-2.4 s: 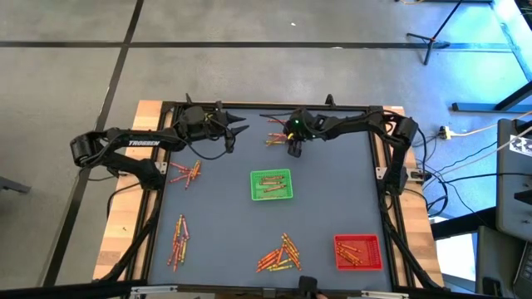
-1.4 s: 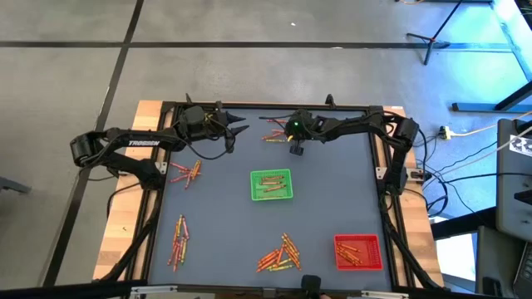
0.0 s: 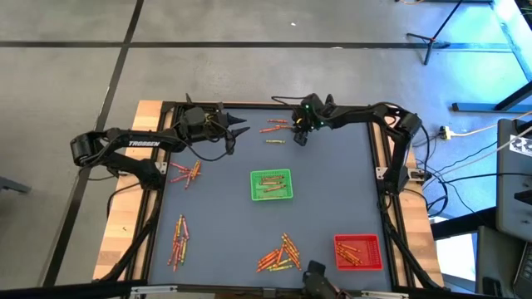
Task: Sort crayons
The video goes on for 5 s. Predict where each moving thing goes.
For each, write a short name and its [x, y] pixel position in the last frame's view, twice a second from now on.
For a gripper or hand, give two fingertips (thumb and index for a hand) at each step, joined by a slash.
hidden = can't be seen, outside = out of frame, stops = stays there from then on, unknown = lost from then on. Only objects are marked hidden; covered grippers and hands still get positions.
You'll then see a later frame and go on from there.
orange crayon: [284, 126] [285, 126] [285, 127] [284, 133] [282, 137] [281, 139] [281, 139] [284, 136] [289, 130] [283, 128] [275, 143]
robot's left gripper: [248, 121]/[250, 127] [248, 121]/[250, 127] [248, 121]/[250, 127] [248, 121]/[250, 127] [248, 121]/[250, 127] [248, 121]/[250, 127] [248, 121]/[250, 127] [248, 121]/[250, 127] [249, 122]/[250, 128] [252, 127]/[253, 134] [261, 134]/[261, 141]
robot's right gripper: [291, 131]/[293, 126] [294, 128]/[294, 127] [294, 129]/[294, 128] [294, 131]/[294, 131] [285, 143]/[287, 138] [286, 142]/[288, 138] [289, 140]/[289, 139] [293, 139]/[293, 139] [296, 133]/[296, 133] [285, 131]/[285, 131] [279, 145]/[279, 144]

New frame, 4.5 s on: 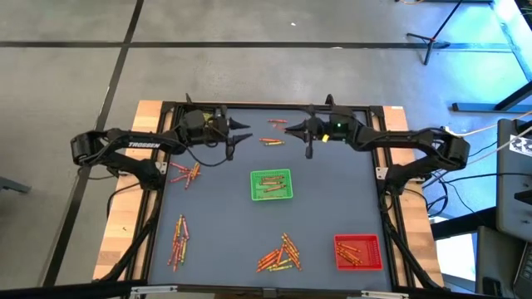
orange crayon: [283, 128] [275, 143] [283, 169] [307, 195] [331, 220] [355, 246] [353, 244] stops
robot's left gripper: [252, 127]/[253, 134] [261, 134]/[261, 141] [261, 133]/[261, 140] [260, 132]/[261, 139] [261, 133]/[261, 140] [263, 142]/[263, 148] [263, 142]/[263, 148] [262, 142]/[263, 148] [256, 131]/[257, 137] [253, 123]/[255, 129] [253, 125]/[255, 131]
robot's right gripper: [285, 131]/[285, 131] [279, 145]/[279, 144] [290, 170]/[290, 170] [327, 208]/[327, 207] [352, 243]/[352, 242] [363, 251]/[365, 248] [336, 211]/[339, 203] [315, 163]/[318, 155] [289, 139]/[292, 132] [280, 119]/[283, 114] [279, 125]/[281, 119]

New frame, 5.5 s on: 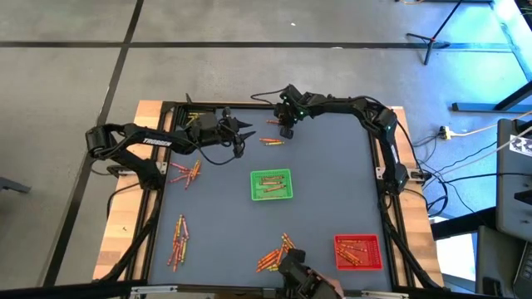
orange crayon: [277, 122] [278, 122] [289, 136] [314, 169] [335, 202] [345, 225] [348, 241] [348, 249] stops
hand on the right: [321, 288]/[322, 277] [309, 294]/[307, 283] outside outside outside outside outside outside outside outside [303, 297]/[302, 292]
robot's left gripper: [254, 126]/[256, 132] [254, 126]/[256, 132] [254, 126]/[256, 132] [254, 126]/[256, 132] [255, 127]/[257, 132] [260, 136]/[261, 142] [261, 140]/[262, 146] [261, 139]/[262, 145] [259, 135]/[261, 141] [253, 126]/[255, 132] [251, 121]/[253, 127]
robot's right gripper: [281, 123]/[281, 122] [281, 124]/[281, 123] [295, 138]/[295, 137] [317, 168]/[317, 167] [346, 204]/[346, 203] [353, 237]/[353, 236] [358, 246]/[359, 242] [337, 222]/[337, 215] [314, 174]/[317, 166] [296, 147]/[298, 140] [279, 139]/[281, 132]

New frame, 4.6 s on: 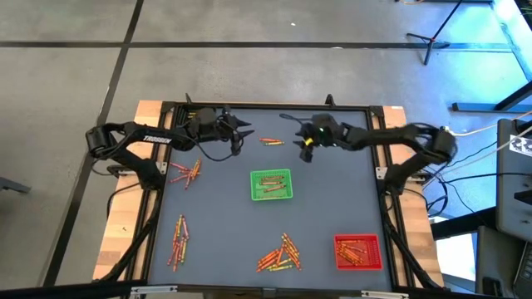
orange crayon: [269, 140] [269, 140] [270, 140] [270, 141] [269, 141] [272, 142] [279, 147] [284, 153] [284, 153] [290, 161] [301, 173]
robot's right gripper: [293, 143]/[295, 136] [276, 139]/[278, 133] [277, 142]/[278, 135] [276, 142]/[276, 135] [277, 140]/[277, 139] [279, 139]/[279, 139] [291, 146]/[291, 146] [289, 152]/[289, 147] [287, 156]/[287, 152] [292, 152]/[292, 152] [308, 172]/[308, 172]

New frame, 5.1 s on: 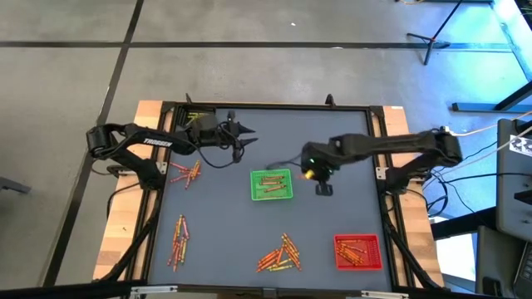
orange crayon: [303, 176] [336, 208] [339, 224] [343, 239] [346, 249] stops
robot's left gripper: [257, 133]/[258, 139] [262, 146]/[262, 152] [263, 151]/[264, 158] [262, 147]/[263, 153] [258, 136]/[260, 142] [255, 146]/[257, 152] [254, 153]/[255, 158] [254, 160]/[255, 165] [257, 170]/[257, 175] [252, 174]/[252, 179] [252, 180]/[252, 186]
robot's right gripper: [311, 177]/[311, 177] [339, 212]/[339, 211] [356, 242]/[356, 241] [352, 250]/[353, 246] [336, 225]/[337, 215] [305, 178]/[307, 170] [290, 161]/[292, 152] [285, 166]/[286, 157] [287, 175]/[286, 167] [287, 174]/[287, 166] [284, 179]/[283, 171]

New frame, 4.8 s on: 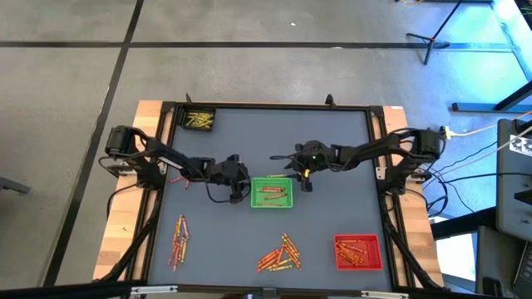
yellow crayon: [277, 175] [277, 175] [276, 174] [277, 154] [269, 149] [263, 155] [261, 154] [256, 148] hidden hidden [198, 120]
robot's left gripper: [252, 178]/[252, 184] [252, 181]/[252, 186] [253, 178]/[253, 183] [251, 162]/[251, 168] [251, 146]/[252, 153] [266, 154]/[266, 164] [266, 155]/[266, 157] [255, 139]/[256, 140] [204, 113]/[205, 114] [193, 110]/[197, 112] [225, 128]/[229, 133]
robot's right gripper: [286, 177]/[285, 169] [283, 181]/[282, 173] [283, 174]/[283, 173] [283, 153]/[283, 153] [274, 149]/[274, 148] [268, 157]/[268, 156] [268, 157]/[268, 156] [275, 165]/[275, 153] [281, 172]/[281, 159] [280, 174]/[280, 161] [284, 169]/[285, 157]

